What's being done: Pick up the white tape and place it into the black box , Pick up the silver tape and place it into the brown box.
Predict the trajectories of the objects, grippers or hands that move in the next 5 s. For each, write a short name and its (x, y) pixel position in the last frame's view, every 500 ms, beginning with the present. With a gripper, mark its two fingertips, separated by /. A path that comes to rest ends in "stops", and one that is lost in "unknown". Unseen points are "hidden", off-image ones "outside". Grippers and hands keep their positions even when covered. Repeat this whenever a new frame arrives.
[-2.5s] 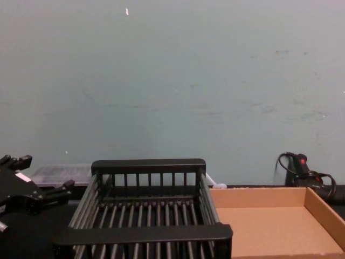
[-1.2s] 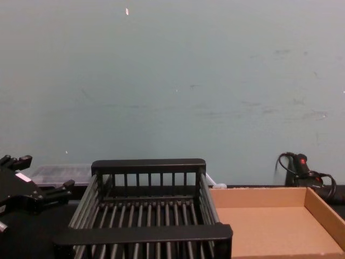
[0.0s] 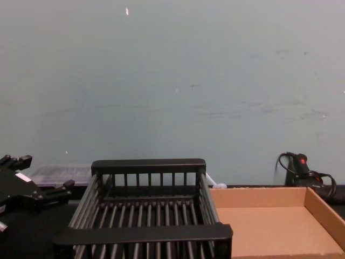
white tape roll: hidden hidden hidden (342, 254) (338, 235) (318, 216) (280, 192) (233, 183) (198, 180) (182, 193) (179, 216)
right gripper: outside outside outside outside outside (331, 200)/(336, 196) (292, 177)/(298, 173) (245, 167)/(251, 162) (210, 163)/(215, 159) (193, 163)/(202, 157) (188, 163)/(200, 155)

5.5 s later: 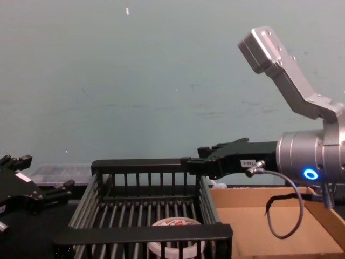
right gripper: (182, 164)/(199, 153) (175, 169)/(206, 150) (188, 164)/(222, 145) (226, 175)/(259, 153) outside outside outside outside outside outside outside

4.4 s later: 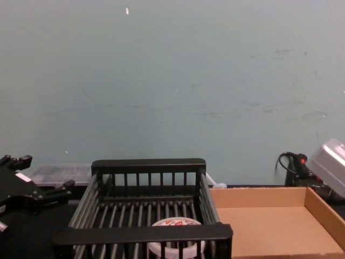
silver tape roll: hidden hidden hidden hidden hidden hidden hidden (286, 209) (287, 217) (289, 231) (289, 236)
right gripper: outside outside outside outside outside outside outside (288, 200)/(297, 195) (288, 200)/(299, 195) (289, 201)/(302, 195) (284, 202)/(307, 193)

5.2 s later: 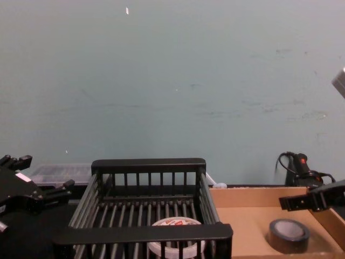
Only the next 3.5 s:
right gripper: (281, 203)/(309, 192) (286, 192)/(319, 180) (315, 169)/(340, 164) outside outside outside outside outside

